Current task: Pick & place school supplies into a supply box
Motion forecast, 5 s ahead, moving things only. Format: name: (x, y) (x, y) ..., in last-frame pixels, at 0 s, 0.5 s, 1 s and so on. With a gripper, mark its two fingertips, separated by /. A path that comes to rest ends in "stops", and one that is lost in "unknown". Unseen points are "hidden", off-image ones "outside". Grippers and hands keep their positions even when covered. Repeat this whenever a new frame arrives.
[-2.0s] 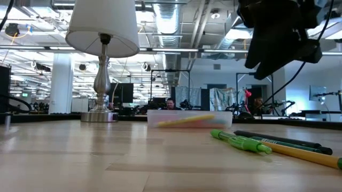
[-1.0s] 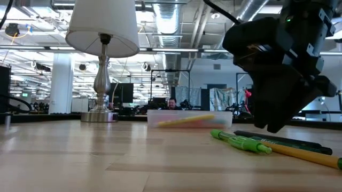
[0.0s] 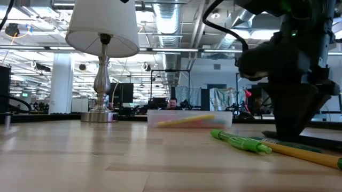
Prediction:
black pen: (306, 140) (310, 140) (314, 139) (307, 139) (310, 138) (312, 136) (305, 123) (269, 95) (212, 86) (197, 97) (198, 100)
robot's left gripper: (127, 2)/outside (127, 2)/outside outside outside (140, 10)/(145, 6) (135, 29)/(140, 26) (139, 30)/(144, 29) (138, 30)/(143, 28) (130, 19)/(136, 13) (128, 11)/(136, 3) (128, 10)/(136, 3)
robot's right gripper: (293, 142)/(299, 142) (323, 144)/(329, 145) outside outside outside outside (337, 126)/(337, 126) (276, 98)/(276, 98) (221, 92)/(221, 92) (202, 99)/(202, 99) (206, 104)/(206, 104)

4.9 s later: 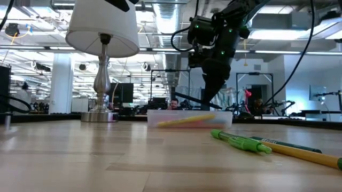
light green pen: (240, 141) (240, 141) (240, 141) (240, 141) (240, 141) (240, 141) (240, 141) (240, 141) (240, 141) (240, 141) (225, 140)
robot's left gripper: (128, 10)/(136, 3) (128, 12)/(133, 3) outside (187, 27)/(191, 8) (191, 30)/(197, 10) (207, 47)/(214, 28) (252, 101)/(266, 92) (233, 121)/(243, 120) (236, 116)/(247, 115) (227, 125)/(236, 126) (231, 133)/(242, 135)
robot's right gripper: (204, 103)/(205, 104) (203, 97)/(204, 98) (217, 70)/(220, 73) (282, 51)/(283, 57) (322, 51)/(323, 59) (314, 45)/(314, 54) (318, 47)/(317, 56) (315, 49)/(315, 57) (314, 50)/(314, 58) (313, 50)/(314, 58) (319, 47)/(319, 56)

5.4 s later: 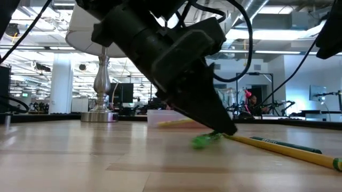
light green pen: (209, 139) (226, 135) (236, 132) (236, 132) (236, 132) (236, 132) (236, 132) (236, 132) (227, 132) (205, 131) (192, 131)
robot's left gripper: (219, 138)/(226, 142) (199, 116)/(203, 118) (211, 96)/(215, 98) (223, 114)/(224, 116) (222, 116)/(221, 119) (224, 110)/(224, 117) (219, 114)/(220, 120) (225, 130)/(225, 137) (206, 140)/(206, 141) (186, 138)/(187, 139) (180, 134)/(183, 134)
robot's right gripper: (320, 48)/(321, 56) (314, 50)/(315, 58) (312, 52)/(313, 60) (320, 53)/(320, 61) (319, 54)/(320, 61) (319, 55)/(320, 62) (309, 56)/(311, 63) (326, 54)/(326, 61) (333, 53)/(333, 61) (336, 54)/(335, 62) (336, 55)/(335, 62)

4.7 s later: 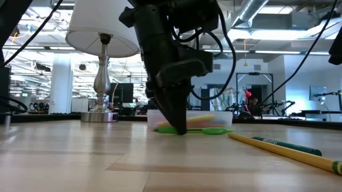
light green pen: (193, 131) (192, 131) (192, 131) (192, 131) (192, 131) (199, 132) (200, 132) (198, 132) (200, 132) (214, 110) (205, 95)
robot's left gripper: (177, 134)/(178, 135) (180, 134)/(184, 133) (189, 130)/(193, 130) (190, 130)/(195, 129) (181, 133)/(185, 132) (194, 130)/(198, 129) (202, 131)/(205, 130) (193, 147)/(195, 148) (192, 145)/(192, 146) (213, 114)/(214, 114) (201, 94)/(201, 94)
robot's right gripper: (336, 55)/(335, 62) (336, 55)/(335, 62) (338, 54)/(338, 62) (338, 54)/(338, 62) (339, 52)/(338, 61) (339, 52)/(338, 60) (339, 52)/(338, 60) (338, 52)/(338, 61) (338, 52)/(338, 61) (339, 52)/(339, 61) outside

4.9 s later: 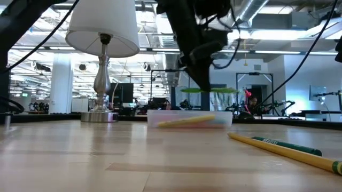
light green pen: (209, 90) (187, 113) hidden hidden hidden hidden hidden hidden hidden hidden hidden
dark green crayon: (285, 146) (285, 146) (285, 146) (285, 146) (285, 146) (285, 146) (288, 146) (297, 146) (305, 144) (312, 131) (278, 95)
yellow pencil: (289, 153) (289, 153) (289, 153) (289, 153) (289, 153) (288, 153) (257, 156) (122, 167) (48, 161) (32, 158) (28, 156)
robot's left gripper: (208, 91)/(209, 91) (183, 100)/(185, 100) (182, 80)/(184, 78) (177, 2)/outside outside outside outside outside outside outside outside
robot's right gripper: outside outside (307, 51)/(312, 62) (281, 85)/(291, 95) (276, 129)/(284, 133) (278, 131)/(287, 134) (281, 146)/(290, 149) (314, 156)/(322, 157) (337, 161)/(337, 161) outside (278, 87)/(278, 87)

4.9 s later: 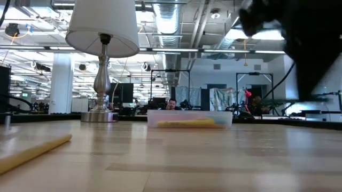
dark green crayon: (297, 100) (204, 76) hidden hidden hidden hidden hidden hidden hidden hidden hidden
yellow pencil: (28, 155) (30, 157) (30, 157) (30, 156) (28, 155) (28, 155) (29, 156) (47, 154) (79, 152) (110, 150) (121, 140)
robot's left gripper: outside outside outside outside outside (94, 19)/(52, 12) (95, 70)/(49, 71) (75, 129)/(11, 136) (59, 159)/(25, 164) (86, 161)/(82, 161) (108, 153)/(105, 154)
robot's right gripper: (304, 103)/(304, 103) (213, 76)/(213, 76) (194, 90)/(194, 90) (193, 93)/(194, 93) (189, 33)/(189, 38) outside outside outside outside outside outside

